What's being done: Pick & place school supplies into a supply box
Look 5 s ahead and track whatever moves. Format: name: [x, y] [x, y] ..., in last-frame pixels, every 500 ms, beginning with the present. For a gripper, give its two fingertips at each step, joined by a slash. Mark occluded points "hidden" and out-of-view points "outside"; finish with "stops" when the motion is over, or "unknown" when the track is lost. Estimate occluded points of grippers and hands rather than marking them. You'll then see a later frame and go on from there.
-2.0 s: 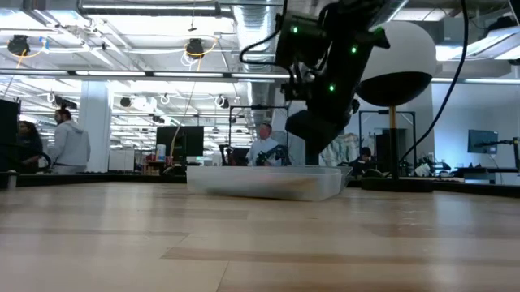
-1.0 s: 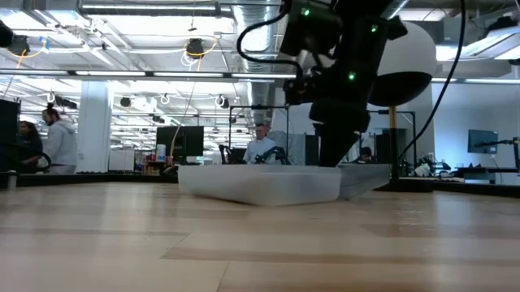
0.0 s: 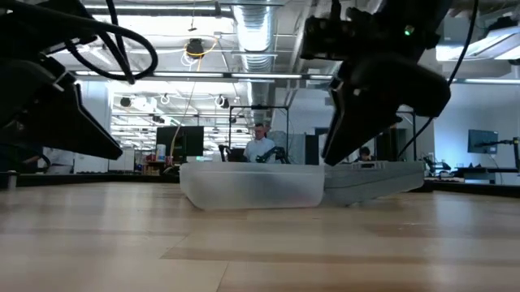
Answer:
translucent supply box with gray lid: [300, 184] [300, 184] [300, 184] [285, 181] [285, 181] [288, 183] [288, 183] [288, 183] [288, 183] [288, 180] [286, 174]
robot's left gripper: [118, 150]/[119, 155] [132, 158]/[133, 165] [134, 192]/[133, 202] [151, 208]/[150, 215] [153, 206]/[151, 212] [151, 209]/[148, 215] [149, 208]/[146, 214] [150, 206]/[148, 212] stops
robot's right gripper: [327, 162]/[325, 157] [318, 166]/[318, 163] [316, 167]/[317, 164] [302, 172]/[303, 171] [310, 189]/[309, 186] [366, 124]/[362, 120] [431, 166]/[426, 163] [435, 206]/[432, 207] [419, 216]/[411, 210] [399, 209]/[392, 203] [355, 209]/[353, 203]

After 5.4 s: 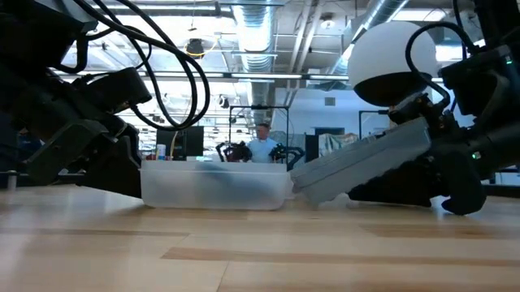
translucent supply box with gray lid: [285, 170] [276, 159] [240, 149] [221, 145] [213, 162] [209, 172] [209, 172] [212, 173] [216, 173] [219, 173] [232, 173]
robot's left gripper: [152, 204]/[150, 210] [152, 204]/[150, 211] [156, 201]/[154, 207] [157, 199]/[156, 205] [144, 169]/[146, 174] [149, 160]/[151, 164] [154, 157]/[156, 161] [157, 163]/[159, 166] [155, 162]/[157, 166] [161, 171]/[164, 175] [180, 172]/[183, 177]
robot's right gripper: [347, 195]/[343, 190] [345, 170]/[340, 166] [314, 136]/[312, 136] [283, 126]/[284, 128] [280, 122]/[281, 124] [224, 74]/[227, 86] [204, 94]/[212, 105] [210, 138]/[218, 146] [202, 111]/[208, 117] [246, 73]/[250, 79] [310, 62]/[312, 65]

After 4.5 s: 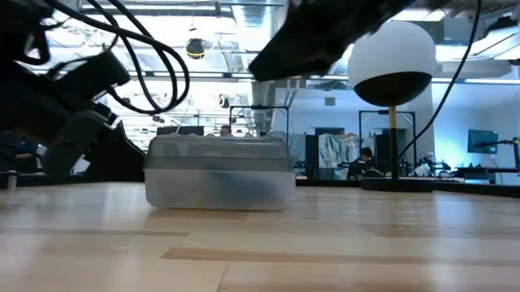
translucent supply box with gray lid: [219, 173] [232, 173] [239, 174] [252, 174] [263, 174] stops
robot's left gripper: [161, 171]/[164, 175] [180, 172]/[183, 177] [185, 176]/[187, 180] [190, 172]/[193, 176] [200, 93]/[199, 97] outside [153, 21]/[149, 16] [139, 58]/[135, 55] [138, 66]/[132, 63] stops
robot's right gripper: [246, 73]/[250, 79] [310, 62]/[312, 65] [341, 81]/[342, 81] [341, 80]/[343, 79] [330, 34]/[330, 31] [340, 1]/[338, 4] [360, 25]/[356, 30] [367, 57]/[363, 61] [368, 73]/[365, 76] [390, 37]/[385, 41] [412, 41]/[407, 46]

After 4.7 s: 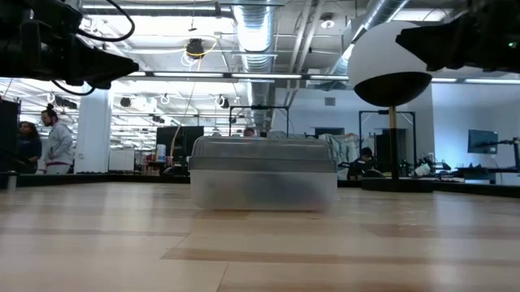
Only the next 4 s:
robot's right gripper: [398, 34]/[394, 38] [413, 49]/[407, 52] [411, 69]/[404, 70] [406, 74]/[401, 75] stops

